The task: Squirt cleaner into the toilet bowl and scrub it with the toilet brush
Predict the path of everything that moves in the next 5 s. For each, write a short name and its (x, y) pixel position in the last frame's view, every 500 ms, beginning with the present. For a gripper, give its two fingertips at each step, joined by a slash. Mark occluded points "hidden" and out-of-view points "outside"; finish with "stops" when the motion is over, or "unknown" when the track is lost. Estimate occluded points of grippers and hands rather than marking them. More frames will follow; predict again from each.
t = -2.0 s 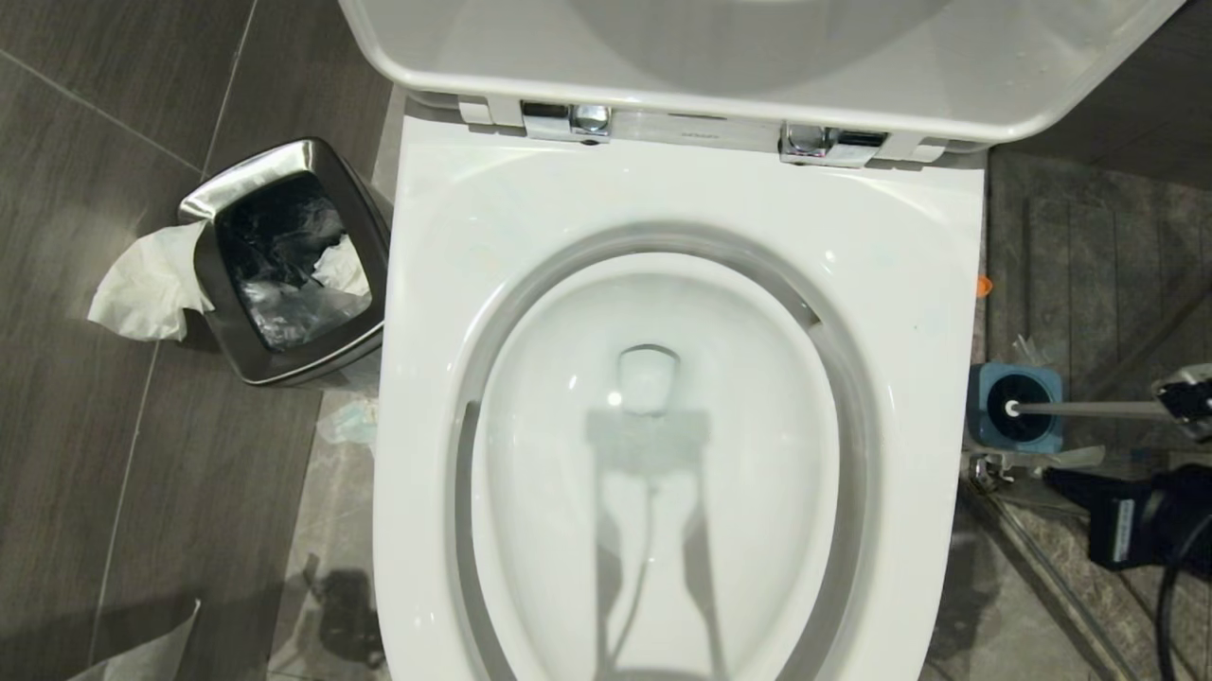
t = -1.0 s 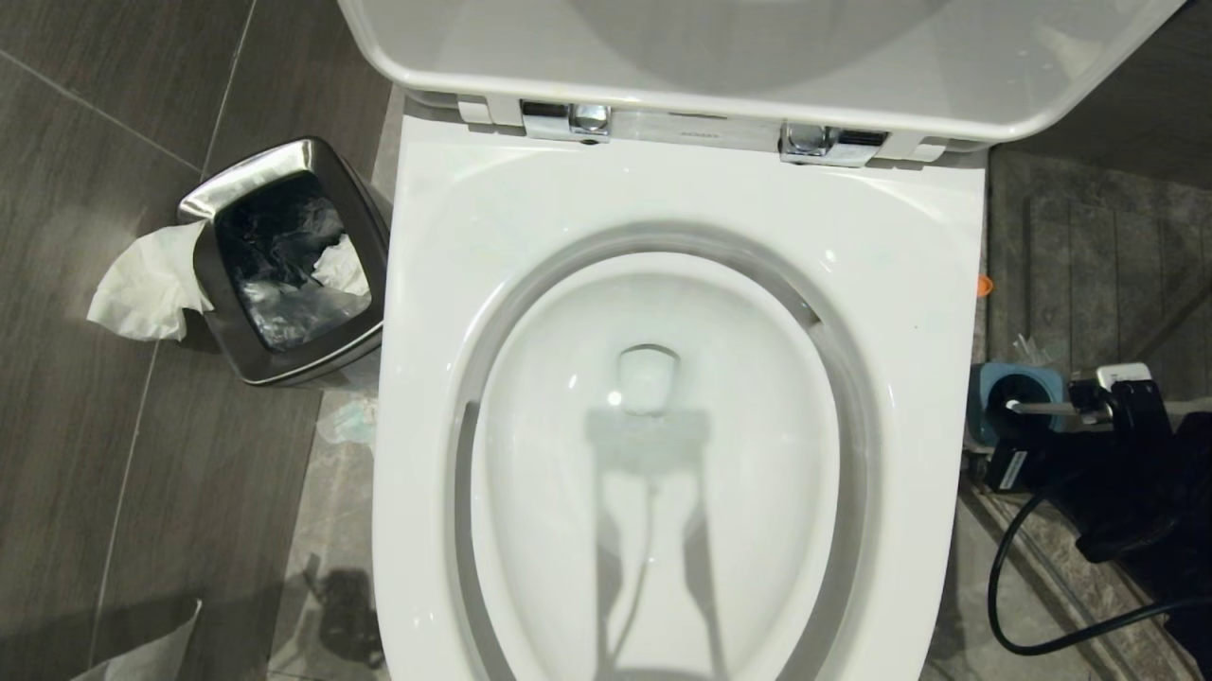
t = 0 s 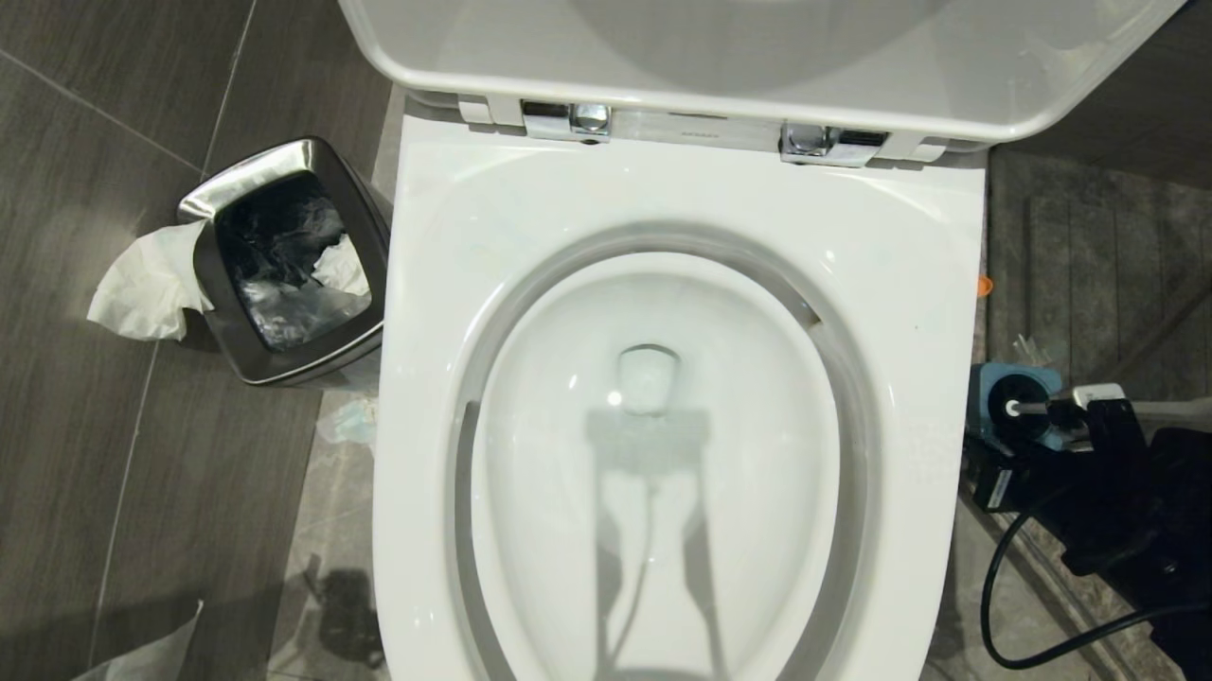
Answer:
robot's right gripper: (962, 441)/(996, 440) (926, 417)/(990, 416) (886, 386)/(953, 382) (855, 379)/(922, 369) (850, 355)/(919, 343) (840, 329)/(909, 318) (828, 331)/(896, 318) (836, 319)/(905, 305) (848, 293)/(920, 279) (843, 287)/(916, 272) (843, 283)/(916, 267)

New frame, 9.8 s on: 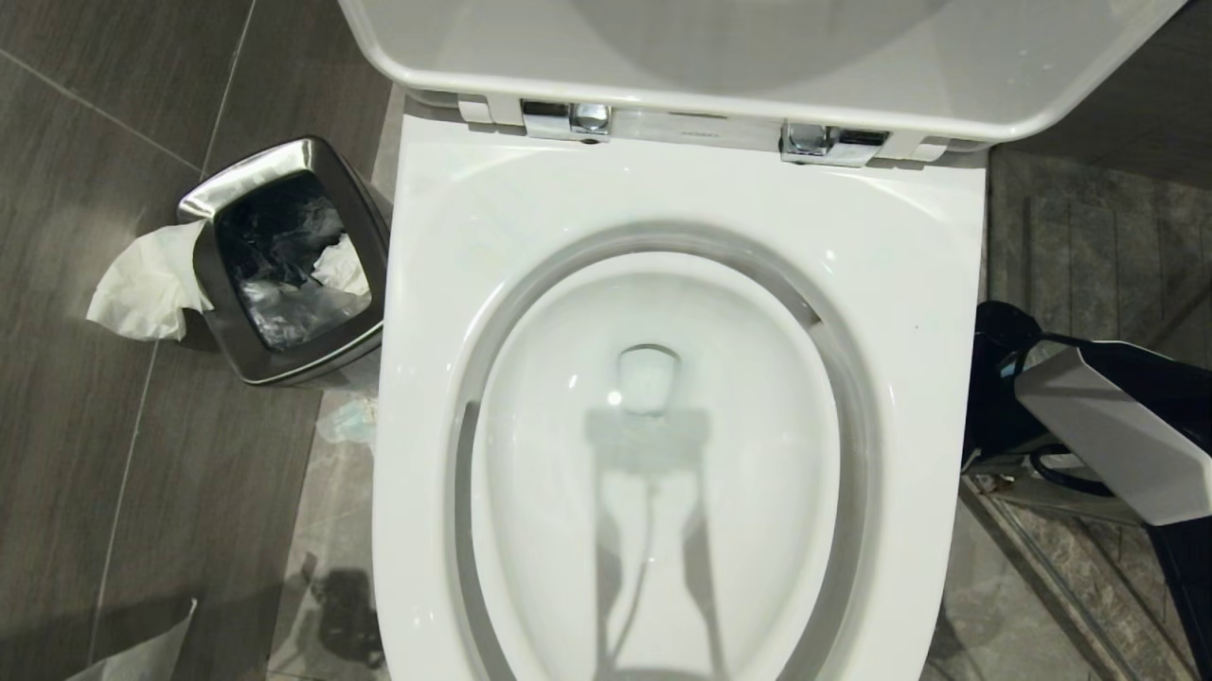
white cleaner bottle with orange cap: hidden hidden hidden hidden (897, 290) (921, 266) (944, 243) (989, 215) (1036, 192) (1073, 181) (1103, 173)
robot's right gripper: (829, 270)/(901, 250) (844, 260)/(888, 248) (848, 258)/(885, 249) (853, 251)/(890, 241) (859, 239)/(897, 230) (884, 211)/(924, 203) (900, 203)/(942, 195) (932, 195)/(979, 186) (980, 177)/(1032, 169) (1016, 177)/(1072, 171) (1067, 158)/(1130, 156)

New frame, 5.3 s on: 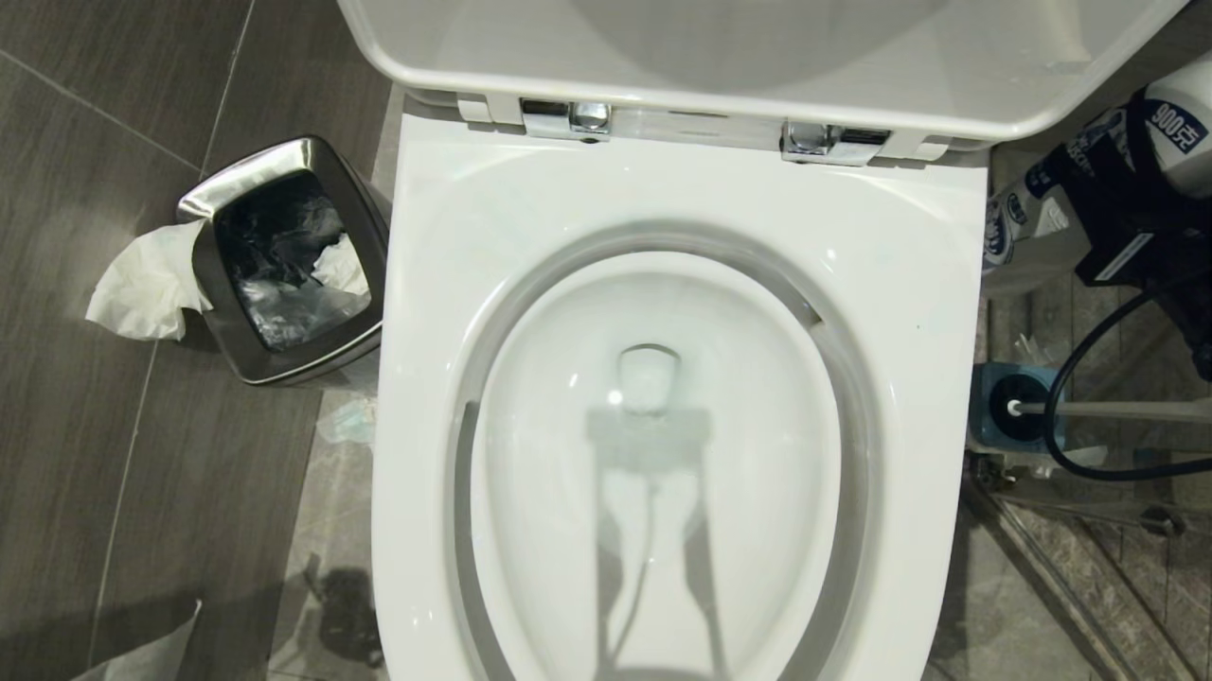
white cleaner bottle with orange cap: (1119, 170) (1142, 156) (1191, 135) (1210, 117) (1210, 110) (1210, 113) (1210, 124) (1210, 131) (1210, 149) (1210, 171) (1210, 200)
robot's right gripper: (1082, 173)/(1146, 170) (1134, 148)/(1203, 145) outside outside outside outside outside outside outside outside outside

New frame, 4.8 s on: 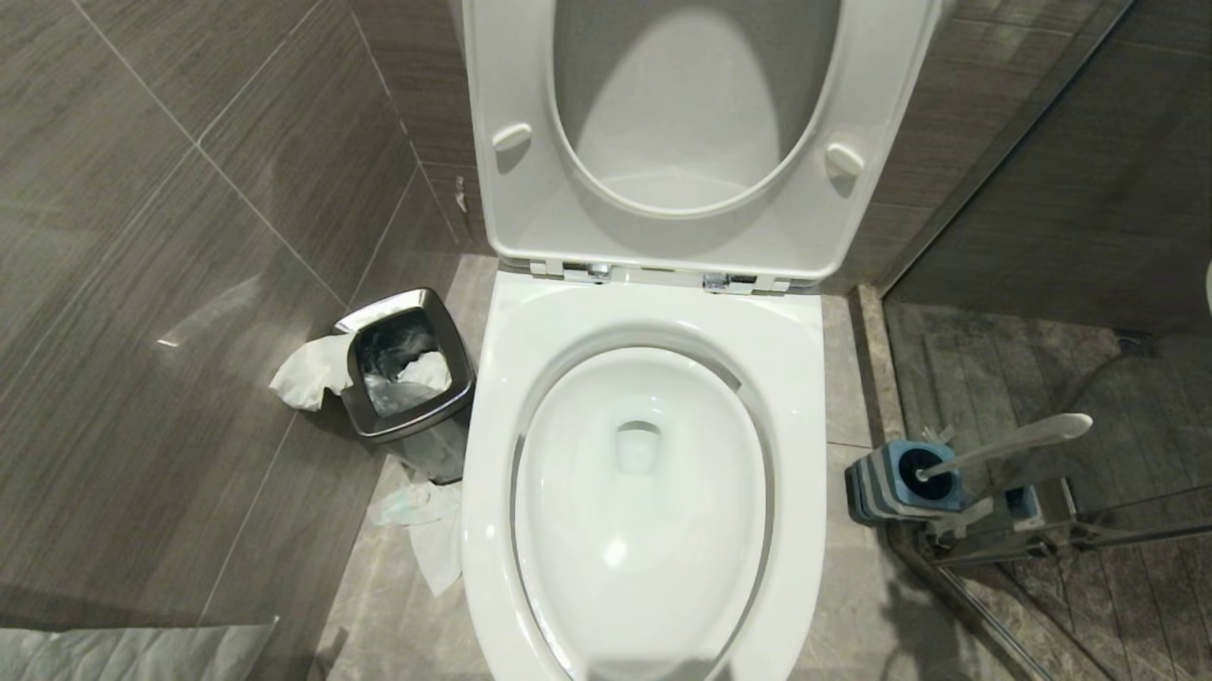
white cleaner bottle with orange cap: (1210, 183) (1210, 222) (1204, 230) (1147, 250) (1079, 221) (1024, 204) (986, 211) (972, 251) (966, 262) (969, 256) (963, 242)
robot's right gripper: outside outside outside (1177, 231)/outside (1049, 245)/(1117, 217) (970, 242)/(1037, 213) (926, 255)/(994, 220) (924, 292)/(988, 244) (935, 298)/(993, 238) (944, 295)/(993, 226) (926, 264)/(967, 191)

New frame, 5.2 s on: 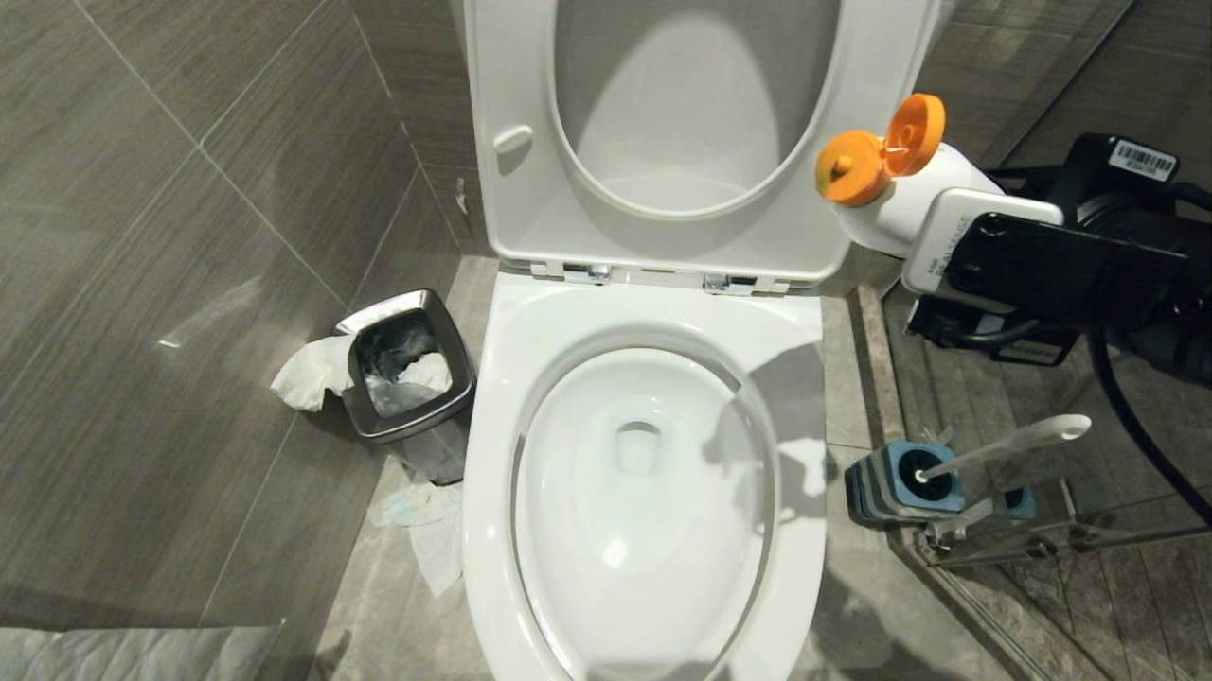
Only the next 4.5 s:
white cleaner bottle with orange cap: (960, 236) (925, 200) (893, 149) (890, 140) (923, 161) (954, 162) (970, 140) (952, 123) (913, 114) (880, 100)
robot's right gripper: (924, 254)/(960, 179) (919, 232)/(945, 155) (857, 165)/(887, 86) (856, 166)/(875, 85) (895, 202)/(904, 124) (925, 211)/(925, 137) (940, 190)/(934, 115) (925, 169)/(914, 93) (887, 164)/(875, 89) (844, 152)/(835, 75)

